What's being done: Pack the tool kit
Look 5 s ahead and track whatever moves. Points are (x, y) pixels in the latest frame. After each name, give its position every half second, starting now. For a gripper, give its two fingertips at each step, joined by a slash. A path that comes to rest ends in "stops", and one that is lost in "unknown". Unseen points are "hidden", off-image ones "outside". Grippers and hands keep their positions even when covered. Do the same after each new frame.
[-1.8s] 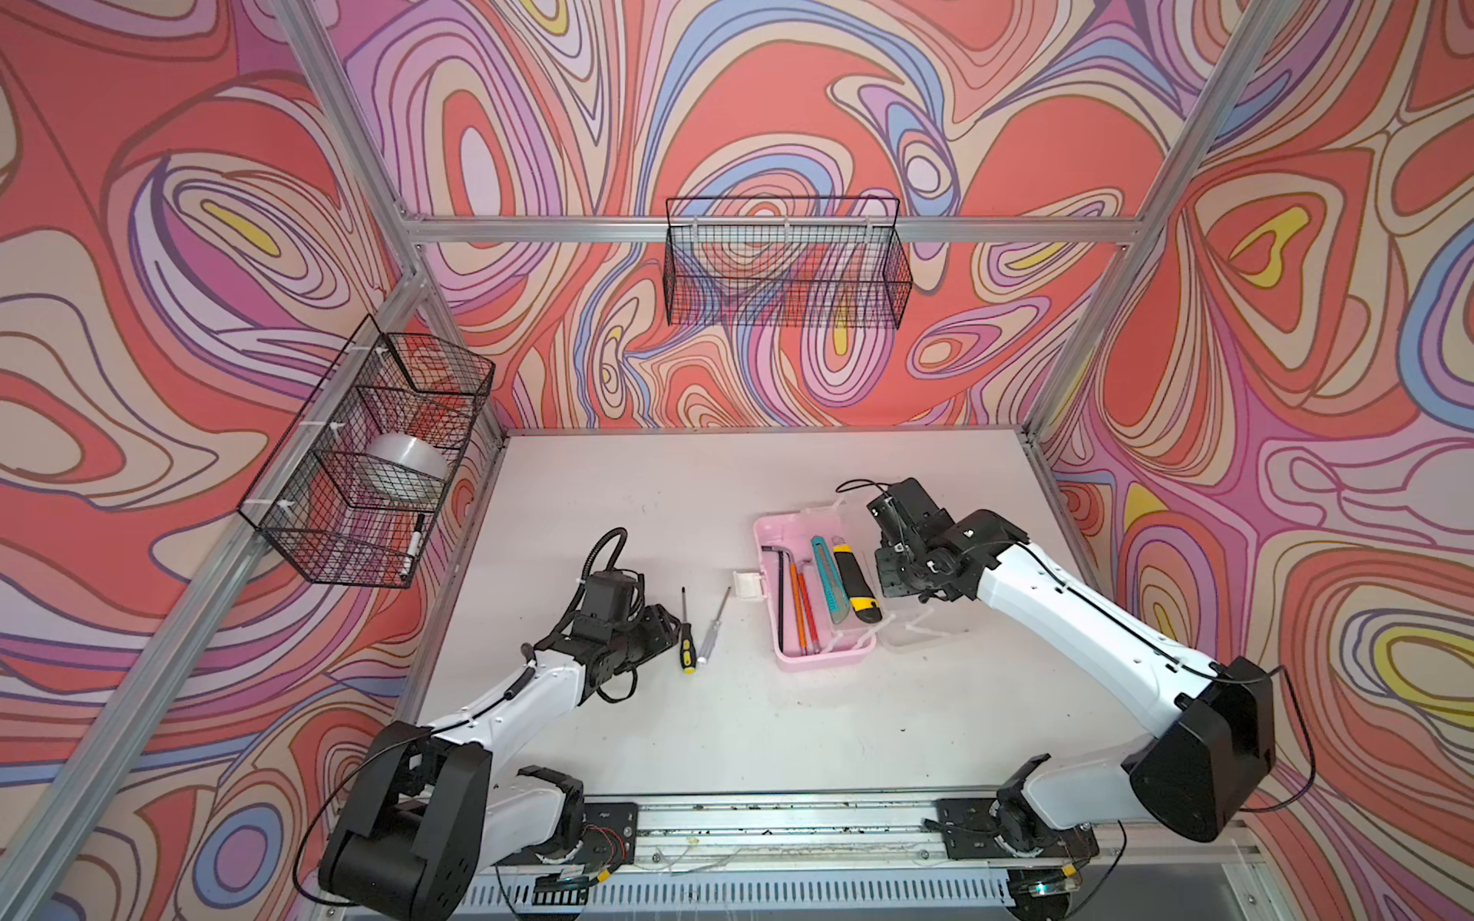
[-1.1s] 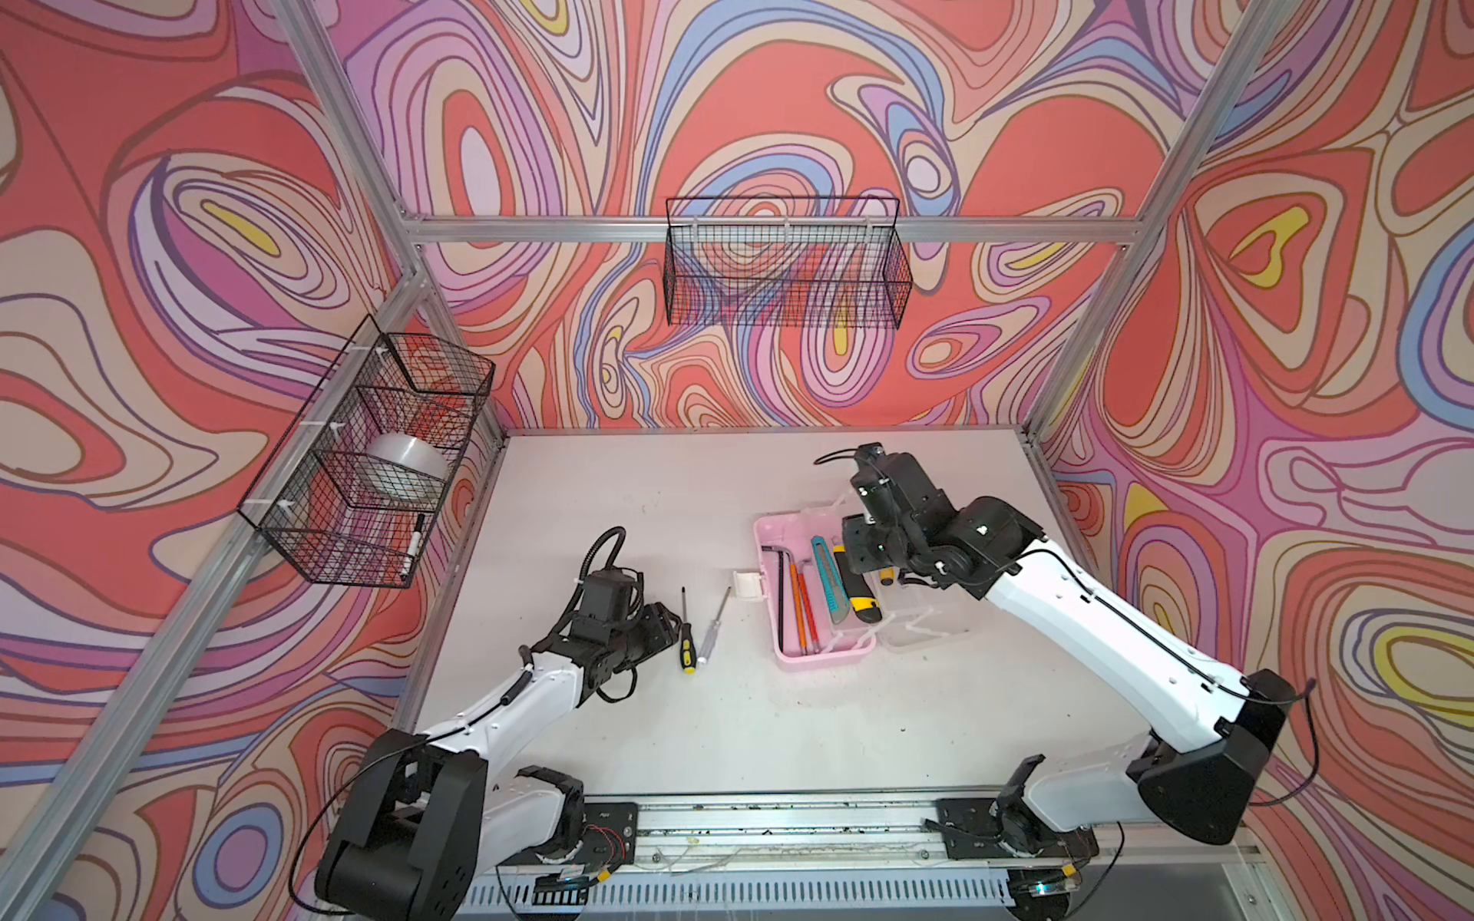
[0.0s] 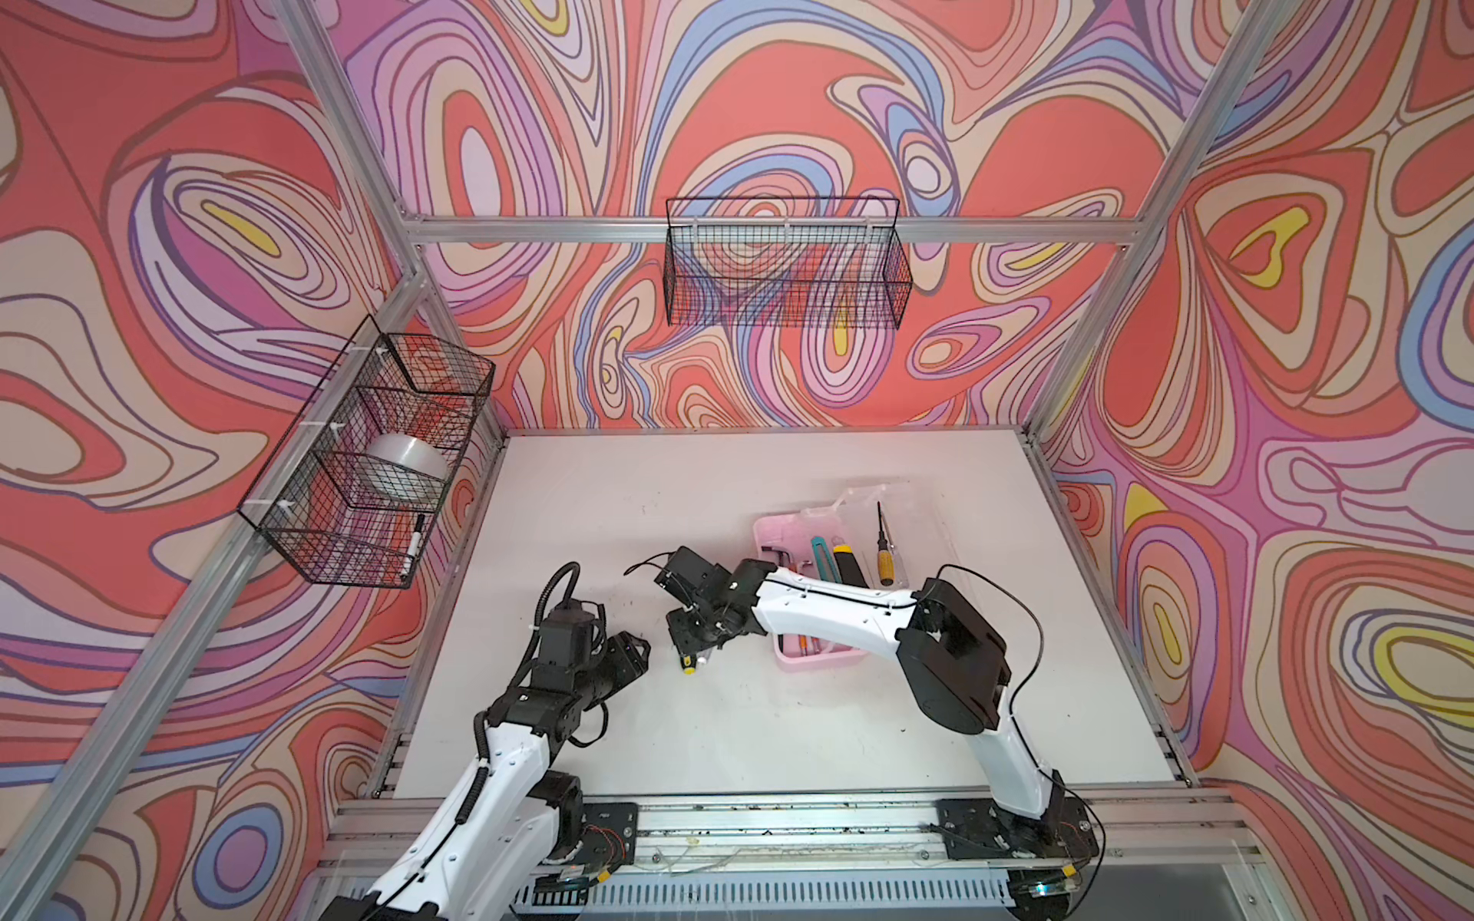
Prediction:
black and yellow screwdriver: (686, 635) (686, 635) (689, 635) (689, 635) hidden hidden hidden hidden (935, 560) hidden (935, 560)
robot's left gripper: (622, 664)/(647, 646) (625, 670)/(649, 652) (625, 668)/(650, 651) (625, 667)/(649, 650) (624, 658)/(648, 641) (636, 633)/(658, 617) (660, 623)/(686, 612) (659, 622)/(685, 610) (659, 621)/(685, 610) (657, 622)/(684, 613) (652, 642)/(679, 633)
robot's right gripper: (676, 639)/(695, 632) (674, 645)/(689, 639) (676, 647)/(687, 642) (678, 645)/(685, 642) (714, 575)/(721, 573) (904, 541)/(912, 541) (935, 568)/(944, 568) (915, 563)/(929, 561) (891, 526)/(911, 525) (792, 534)/(810, 531) (700, 604)/(719, 598)

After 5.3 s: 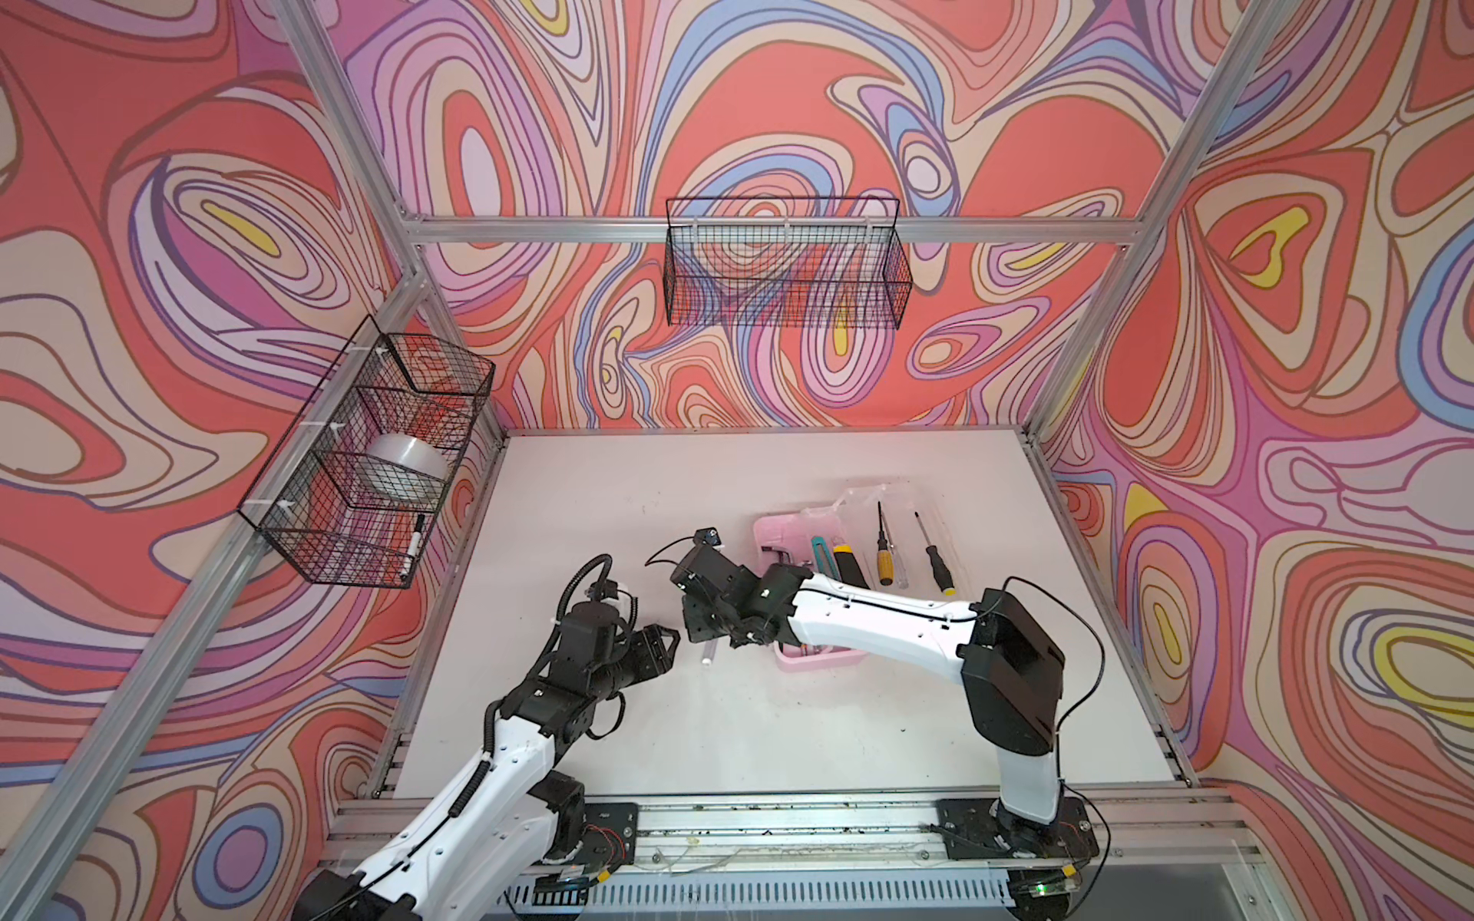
thin clear screwdriver: (714, 626) hidden hidden hidden hidden hidden hidden hidden hidden hidden (917, 566)
robot's left gripper: (650, 646)/(677, 636) (647, 648)/(674, 638) (647, 653)/(674, 642) (644, 653)/(671, 643) (642, 654)/(669, 644) (642, 656)/(669, 646) (629, 653)/(657, 642) (654, 604)/(681, 593) (700, 536)/(726, 528) (716, 534)/(742, 527) (737, 512)/(765, 507)
robot's right gripper: (691, 613)/(709, 608) (691, 634)/(707, 631) (698, 638)/(716, 637) (701, 643)/(716, 642) (705, 639)/(716, 638) (708, 638)/(714, 637) (711, 617)/(716, 615) (867, 521)/(872, 520) (919, 552)/(925, 551) (914, 557)/(929, 555) (937, 535)/(959, 537)

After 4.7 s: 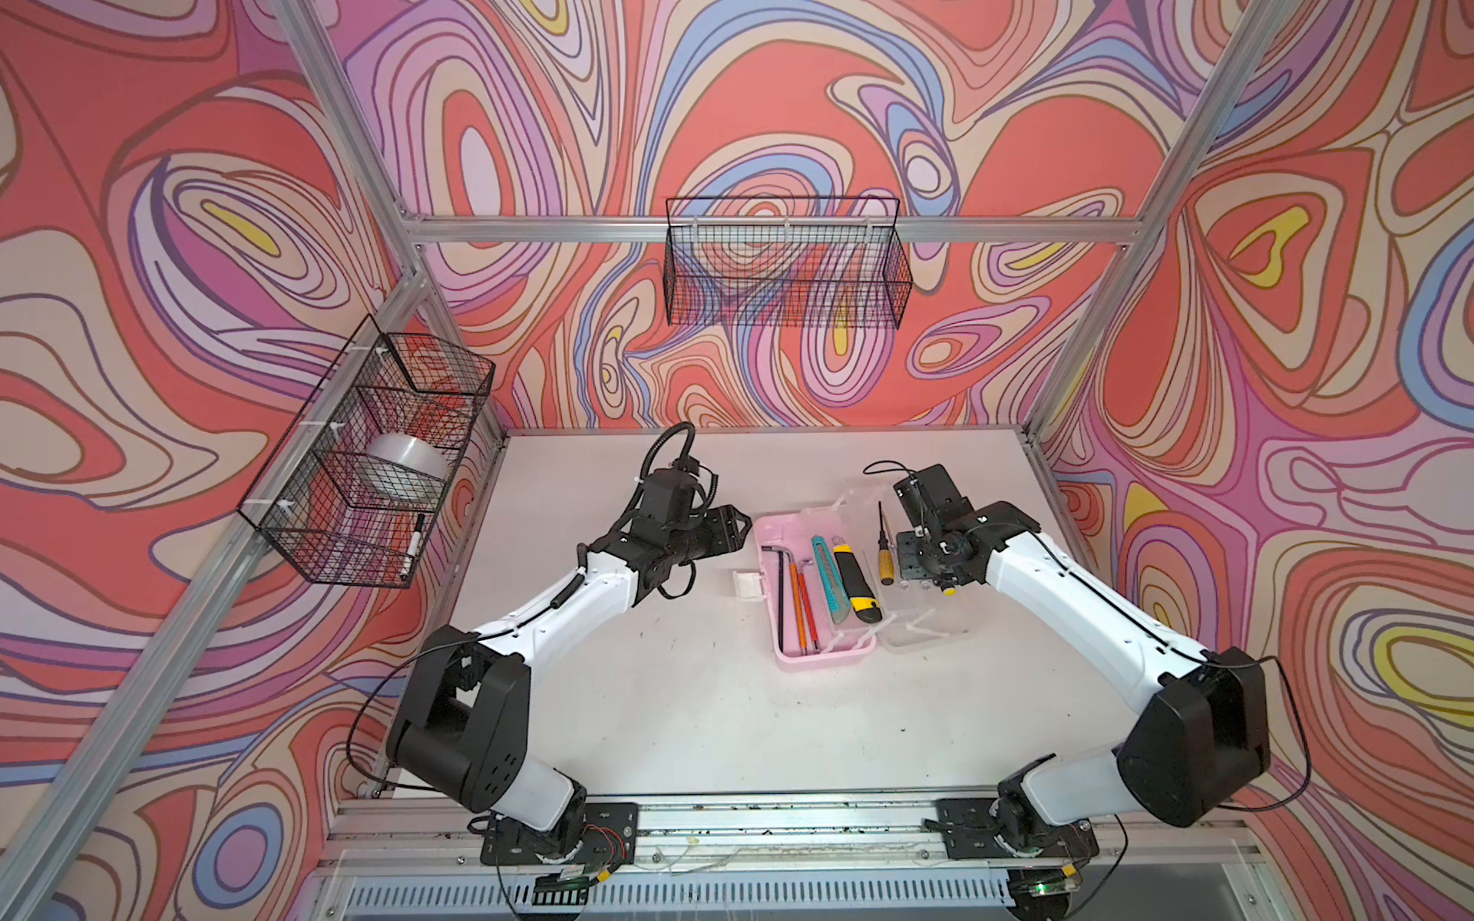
pink tool box with clear lid: (857, 576) (857, 576) (857, 576) (857, 576) (844, 587) (837, 592) (833, 591) (833, 586) (839, 581) (842, 575) (822, 573)
black and yellow screwdriver: (935, 560) (935, 560) (935, 560) (935, 560) (927, 583) (923, 592) (918, 592) (918, 581) (923, 573) (911, 557) (870, 555)
thin clear screwdriver: hidden (917, 566) (917, 566) (917, 566) (907, 586) (902, 595) (898, 594) (897, 584) (902, 577) (890, 561) (857, 560)
orange-handled screwdriver: (884, 548) (884, 548) (884, 548) (884, 548) (875, 564) (870, 571) (867, 571) (865, 563) (870, 558) (859, 546) (822, 545)
robot's left gripper: (723, 529)/(750, 523) (745, 520)/(772, 516) (746, 541)/(769, 537) (758, 538)/(763, 537) (747, 537)/(749, 536) stops
robot's right gripper: (913, 558)/(935, 556) (969, 535)/(991, 540) (982, 548)/(1002, 556) (982, 555)/(1001, 564) (963, 591)/(981, 601) (941, 609)/(957, 619) (929, 649)/(942, 659) (930, 650)/(939, 657) (938, 642)/(938, 642) (957, 617)/(957, 617) (937, 597)/(937, 597)

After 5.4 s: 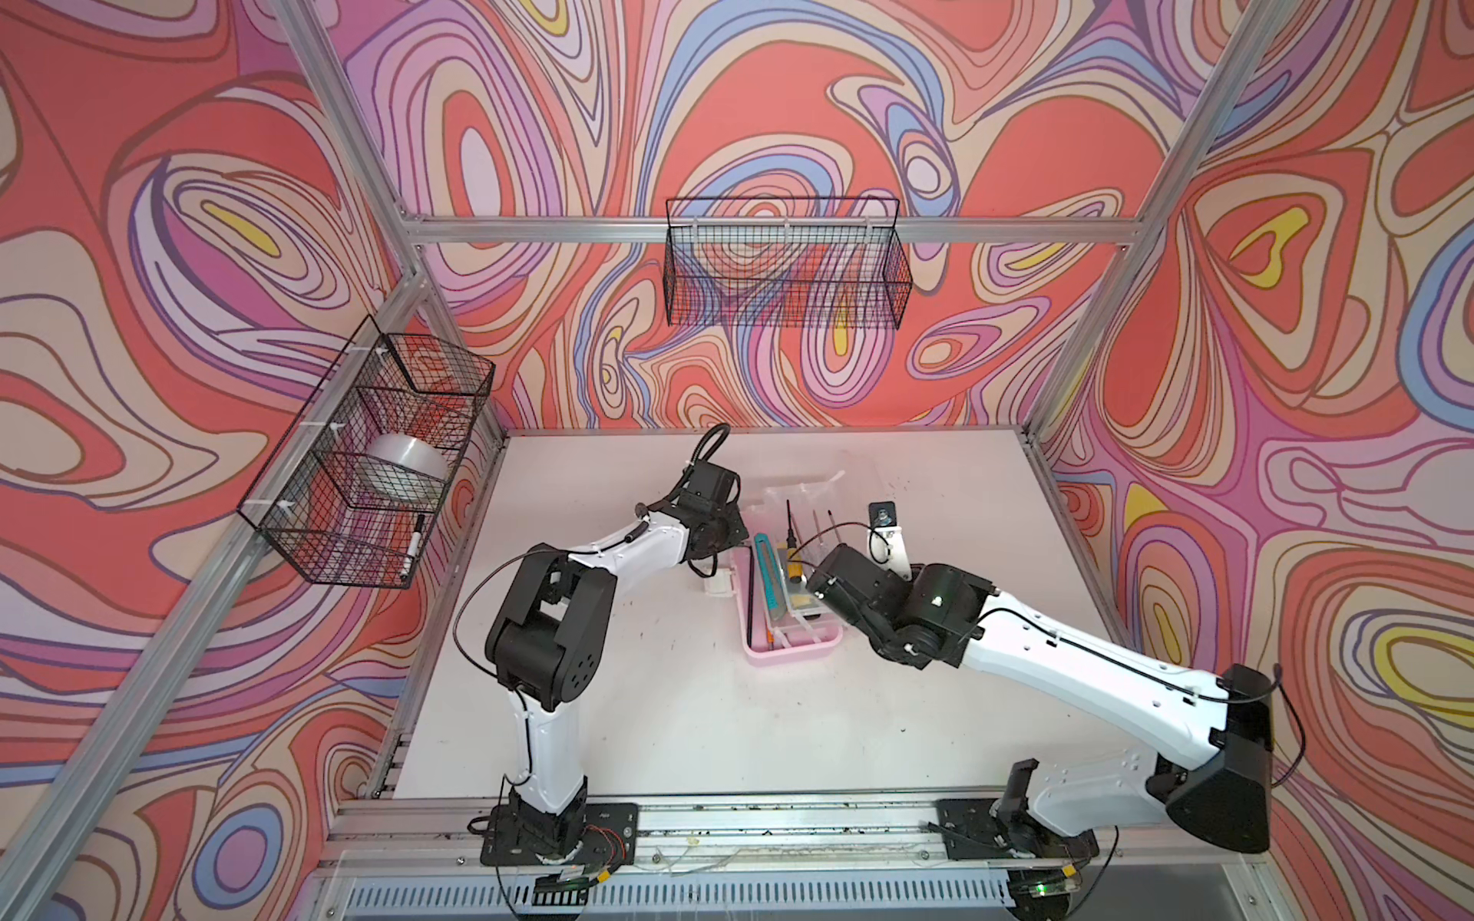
robot's left gripper: (734, 533)/(736, 532) (740, 532)/(741, 531) (754, 544)/(759, 542) (726, 516)/(746, 509) (704, 558)/(725, 552) (716, 569)/(735, 563) (721, 579)/(737, 574) (739, 587)/(744, 585) (737, 591)/(739, 590) (736, 584)/(745, 580) (743, 582)/(752, 579)
robot's right gripper: (883, 573)/(883, 573) (787, 589)/(787, 589) (752, 578)/(774, 575) (775, 557)/(801, 555) (780, 578)/(789, 577) stops

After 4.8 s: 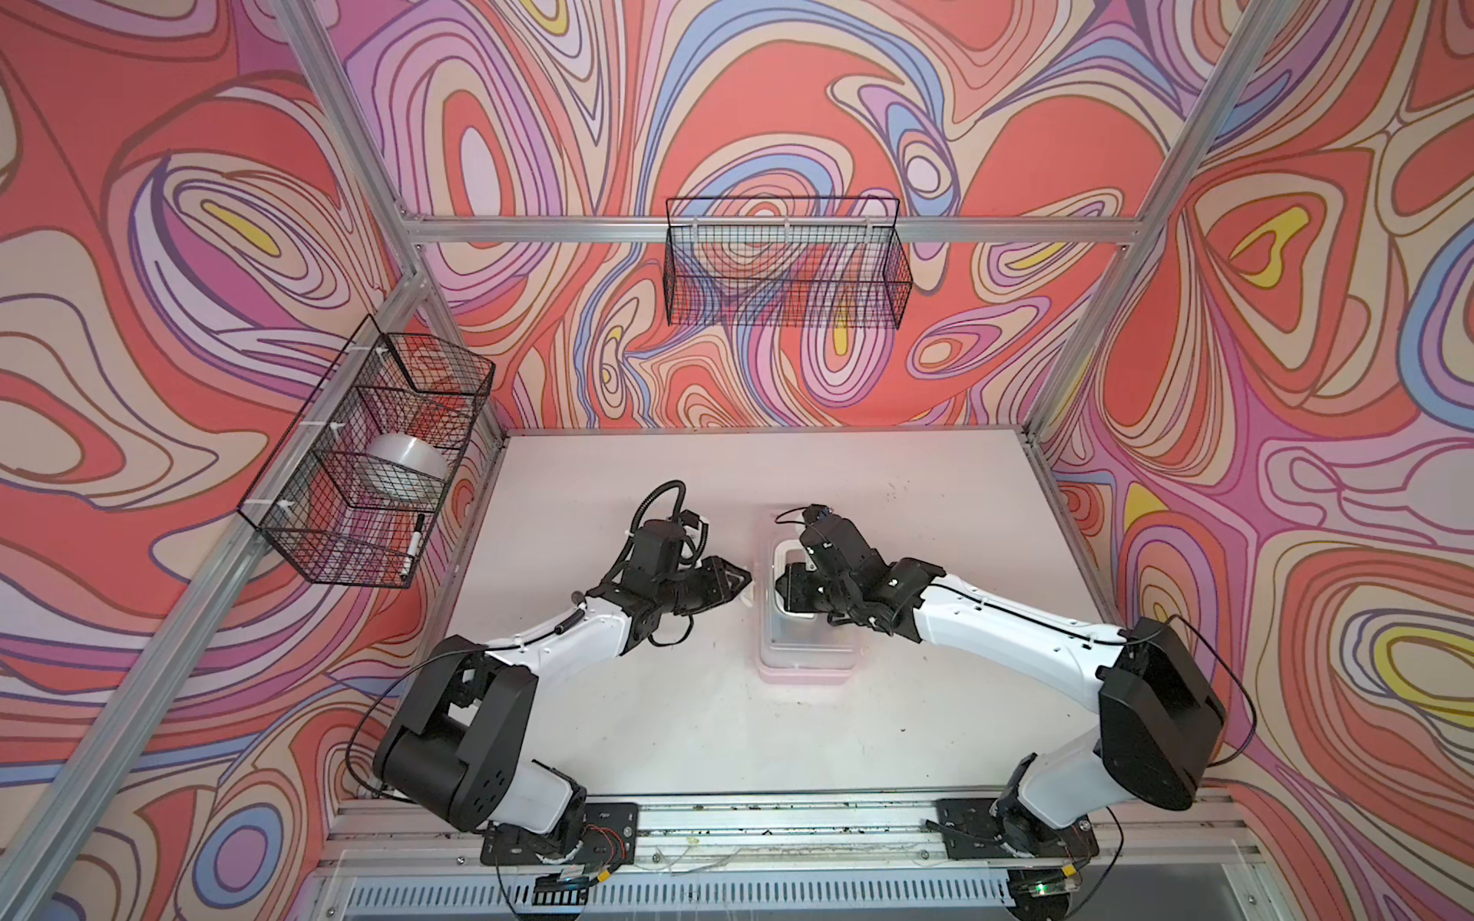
robot's left gripper: (742, 582)/(750, 579) (747, 584)/(753, 581) (749, 590)/(755, 587) (751, 589)/(757, 587) (749, 592)/(753, 589) (760, 620)/(764, 617) (758, 633)/(763, 630) (737, 602)/(746, 598) (750, 594)/(758, 590) (755, 594)/(763, 593) (725, 598)/(750, 593)
robot's right gripper: (781, 586)/(786, 587) (781, 586)/(786, 586) (782, 586)/(786, 586) (782, 582)/(786, 582) (782, 585)/(785, 585) (789, 586)/(791, 587) (791, 589)/(796, 590) (848, 536)/(856, 538) (889, 572)/(893, 573) (858, 577)/(861, 578) (857, 572)/(870, 574)

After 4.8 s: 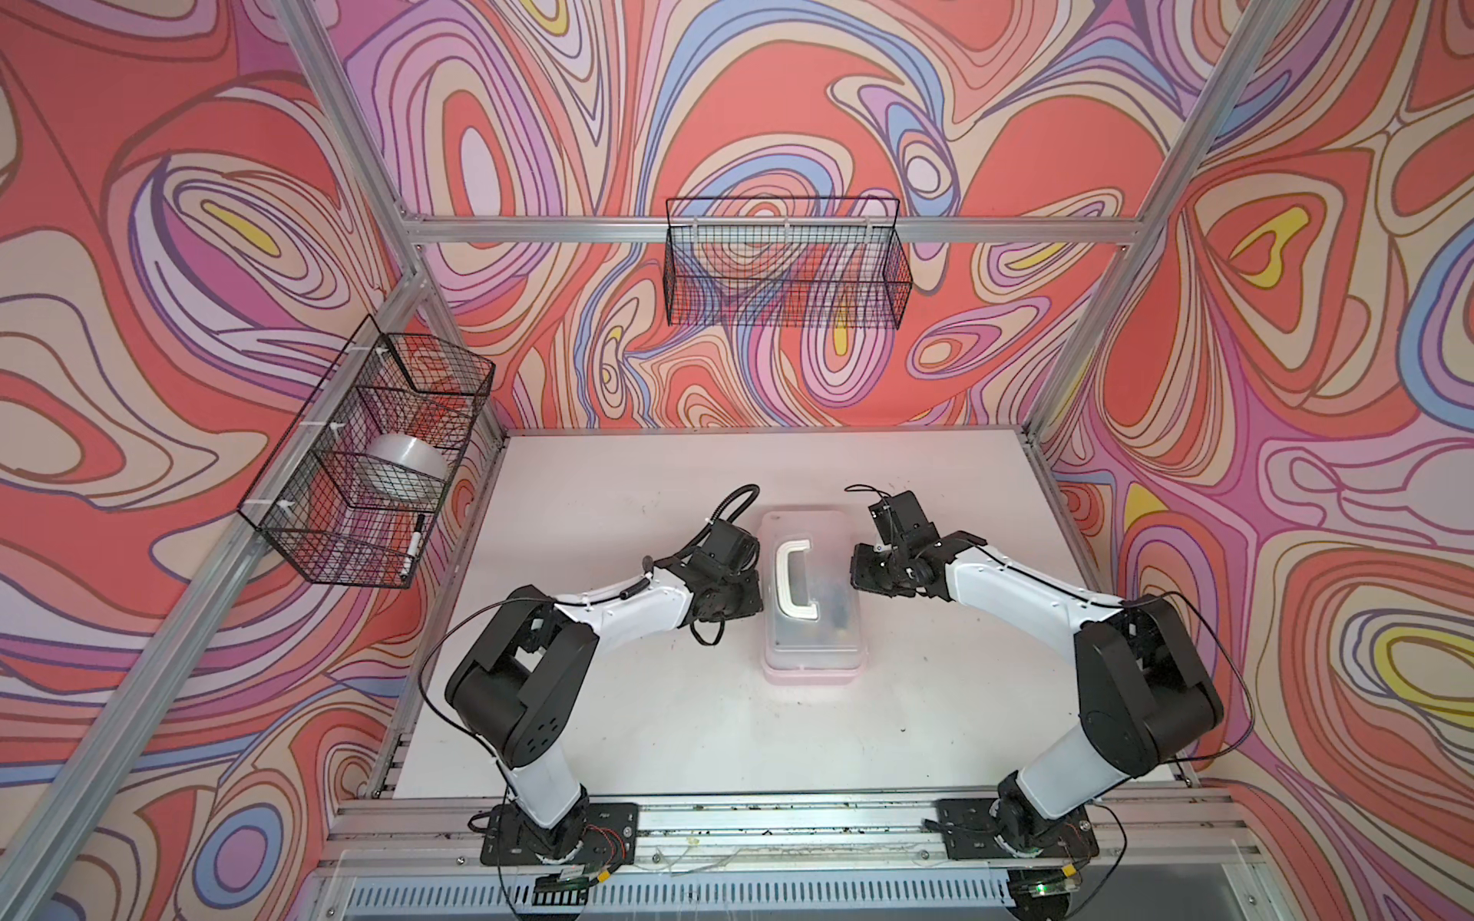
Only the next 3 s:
robot's left gripper: (750, 601)/(757, 599) (652, 560)/(689, 550) (575, 557)/(634, 548) (544, 555)/(602, 544) (543, 582)/(598, 571) (547, 570)/(602, 560) (553, 561)/(607, 554)
robot's right gripper: (853, 575)/(857, 576) (883, 532)/(934, 544) (914, 543)/(969, 552) (902, 533)/(956, 537) (917, 526)/(971, 529) (943, 538)/(993, 545) (936, 532)/(987, 537)

